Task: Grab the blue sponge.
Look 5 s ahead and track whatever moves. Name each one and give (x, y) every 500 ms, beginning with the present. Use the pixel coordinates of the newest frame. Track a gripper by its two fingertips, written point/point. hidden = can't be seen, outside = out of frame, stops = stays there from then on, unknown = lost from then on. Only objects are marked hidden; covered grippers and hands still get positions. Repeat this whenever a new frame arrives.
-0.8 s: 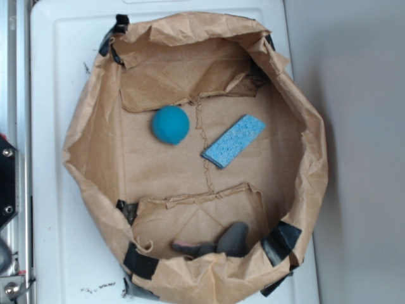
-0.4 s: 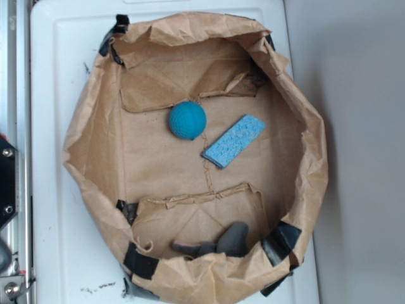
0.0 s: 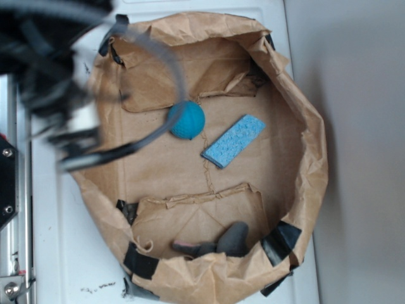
blue sponge: (233, 141) (233, 141) (233, 141) hidden hidden hidden hidden hidden (249, 146) (241, 143) (233, 141)
teal ball: (186, 120) hidden hidden hidden hidden hidden (192, 118) hidden (197, 122) hidden hidden
black robot gripper: (54, 123)/(89, 114) (105, 141)/(143, 131) (157, 159)/(197, 147) (192, 154)/(221, 159) (217, 135)/(225, 168) (237, 120)/(229, 172) (239, 126)/(233, 166) (240, 131)/(236, 160) (245, 133)/(244, 159) (234, 130)/(235, 159) (221, 128)/(223, 158)

